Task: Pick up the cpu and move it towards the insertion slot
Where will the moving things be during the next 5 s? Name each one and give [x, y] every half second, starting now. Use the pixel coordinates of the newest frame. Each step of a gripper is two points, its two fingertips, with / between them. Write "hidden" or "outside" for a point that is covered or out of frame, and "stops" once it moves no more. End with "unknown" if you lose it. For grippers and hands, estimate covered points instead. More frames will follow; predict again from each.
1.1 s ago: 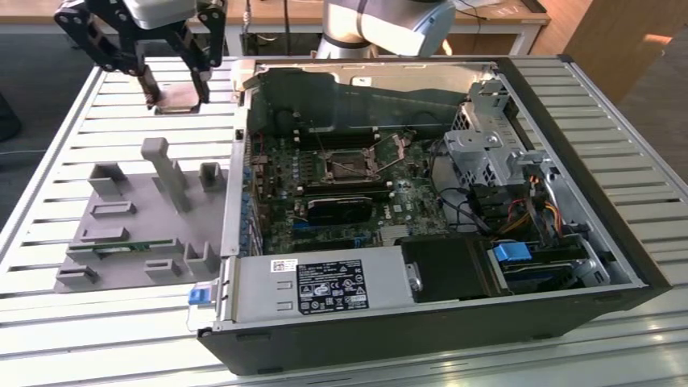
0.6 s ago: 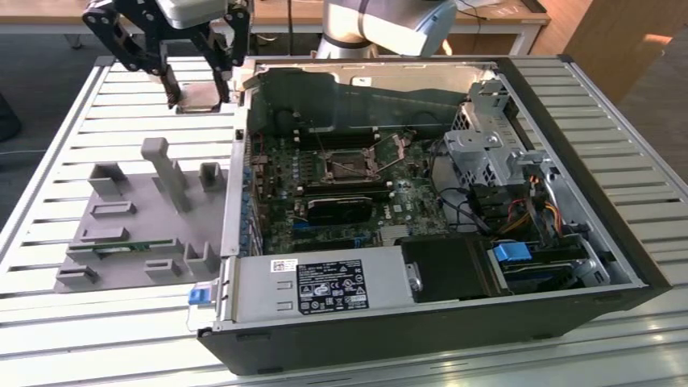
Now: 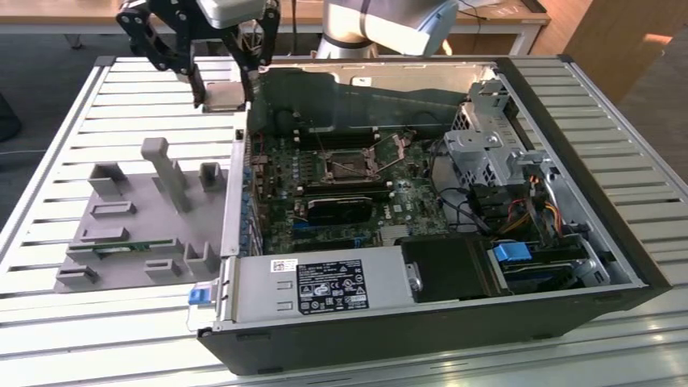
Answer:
square silver CPU: [224, 97] [248, 96] [269, 95] [287, 95] [308, 94] [328, 94] [349, 93] [365, 91] [372, 89] [373, 85] [372, 81]
gripper: [255, 118]/[216, 120] [274, 117]/[236, 119] [294, 117]/[255, 118] [313, 116]/[275, 118] [332, 115]/[295, 117] [352, 114]/[315, 116] [369, 113]/[332, 115] [386, 113]/[349, 114] [390, 109]/[354, 111] [391, 104]/[356, 106] [390, 100]/[355, 102]

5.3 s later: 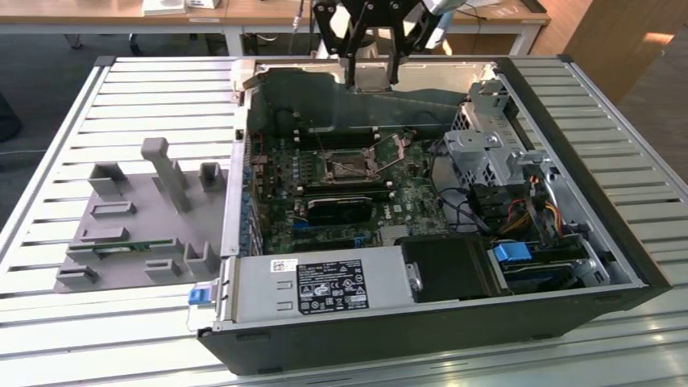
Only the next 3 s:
gripper: [389, 97]/[354, 99] [387, 92]/[353, 94] [384, 87]/[351, 89] [382, 86]/[350, 88] [380, 86]/[349, 89] stops

